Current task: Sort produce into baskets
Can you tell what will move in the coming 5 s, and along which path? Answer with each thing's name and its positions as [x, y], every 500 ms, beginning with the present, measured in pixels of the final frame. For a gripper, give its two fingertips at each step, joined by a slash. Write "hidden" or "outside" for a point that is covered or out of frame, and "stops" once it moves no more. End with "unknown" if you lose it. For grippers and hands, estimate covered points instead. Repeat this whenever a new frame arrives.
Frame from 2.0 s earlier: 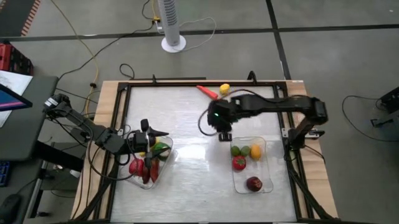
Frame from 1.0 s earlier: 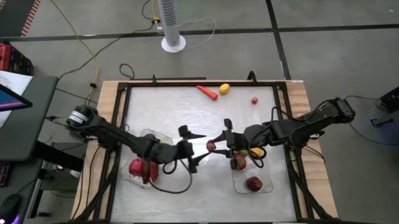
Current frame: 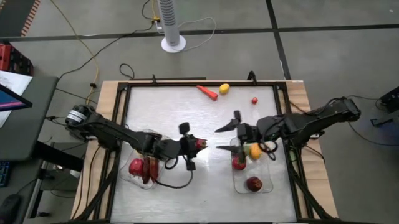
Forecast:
red chili pepper: [201, 144] [164, 144] [159, 162] stops
robot's left gripper: [208, 142]/[209, 146] [165, 143]/[167, 147] [156, 145]/[161, 154] [169, 125]/[174, 134] [186, 113]/[190, 121] [191, 104]/[194, 112] [194, 99]/[197, 107] [186, 106]/[188, 115] [171, 117]/[173, 126] stops
robot's right gripper: [217, 147]/[216, 131] [229, 145]/[230, 131] [229, 145]/[231, 132] [232, 141]/[234, 128] [234, 128]/[238, 115] [232, 128]/[235, 116] [231, 114]/[236, 106] [214, 107]/[220, 100] [206, 106]/[213, 97] [206, 101]/[212, 93] [211, 97]/[217, 90]

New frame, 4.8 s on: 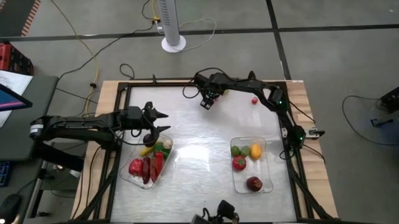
orange carrot: [208, 92] [208, 92] [206, 93] [205, 94] [193, 102] [183, 110] [175, 120] [171, 123] [166, 124] [162, 130] [159, 139]
robot's left gripper: [169, 117]/[171, 126] [168, 118]/[170, 127] [168, 119]/[170, 128] [168, 119]/[170, 128] [165, 119]/[167, 128] [162, 120]/[163, 129] [162, 119]/[164, 128] [165, 119]/[166, 129] [165, 123]/[165, 125] [159, 131]/[159, 134] [156, 135]/[155, 137]
robot's right gripper: [210, 100]/[216, 92] [210, 99]/[216, 91] [211, 98]/[215, 94] [211, 100]/[214, 96] [203, 105]/[205, 101] [195, 114]/[195, 109] [189, 122]/[189, 117] [182, 125]/[182, 120] [178, 127]/[178, 118] [184, 126]/[184, 113] [200, 124]/[203, 112]

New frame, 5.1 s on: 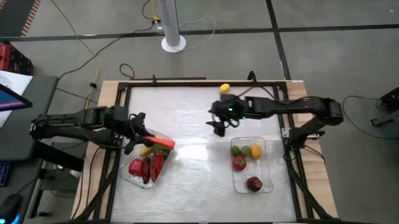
orange carrot: [158, 141] [142, 152] stops
robot's left gripper: [155, 139]/[154, 141] [136, 150]/[135, 152] [133, 147]/[133, 152] [153, 128]/[155, 139] [171, 115]/[173, 125] [171, 118]/[172, 127] [170, 118]/[171, 127] [168, 118]/[169, 127] [161, 116]/[163, 125] stops
robot's right gripper: [205, 124]/[208, 112] [210, 124]/[214, 113] [211, 126]/[214, 115] [213, 112]/[218, 103] [214, 96]/[221, 88] [217, 92]/[227, 83] [218, 90]/[229, 84] [220, 90]/[230, 85] [221, 92]/[230, 86] [219, 91]/[229, 86] [218, 91]/[229, 86]

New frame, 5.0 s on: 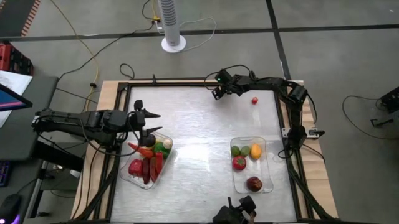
yellow lemon: hidden hidden [205, 114] [216, 133] [238, 142] [247, 144] stops
robot's left gripper: [161, 117]/[162, 126] [161, 117]/[162, 126] [163, 121]/[164, 130] [163, 127]/[163, 136] [162, 122]/[163, 131] [162, 122]/[163, 131] [165, 120]/[166, 129] [167, 125]/[168, 134] [162, 125]/[163, 134] stops
robot's right gripper: [218, 91]/[229, 86] [219, 96]/[227, 91] [199, 119]/[201, 110] [207, 142]/[208, 132] [241, 149]/[245, 139] [245, 150]/[253, 137] [240, 127]/[249, 117] [236, 112]/[244, 104] [233, 107]/[241, 99] [236, 105]/[245, 99] [238, 103]/[248, 98]

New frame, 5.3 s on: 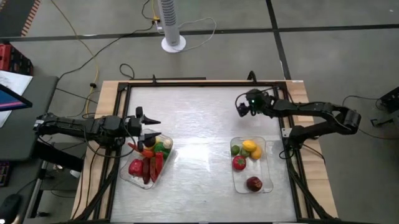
small red strawberry: hidden hidden hidden [254, 100] hidden hidden [250, 135] [257, 167] [260, 176] stops
robot's left gripper: [161, 123]/[162, 132] [161, 125]/[161, 134] [161, 124]/[161, 133] [161, 124]/[162, 133] [161, 124]/[161, 133] [160, 125]/[160, 134] [160, 123]/[160, 131] [160, 123]/[160, 133] [154, 122]/[154, 132] [153, 126]/[153, 136] [155, 130]/[154, 141]
robot's right gripper: [239, 104]/[249, 98] [245, 102]/[256, 97] [249, 98]/[260, 96] [247, 101]/[258, 99] [249, 101]/[257, 99] [248, 108]/[252, 106] [249, 138]/[250, 135] [248, 149]/[250, 139] [254, 134]/[255, 123] [254, 121]/[256, 112] [250, 123]/[251, 113]

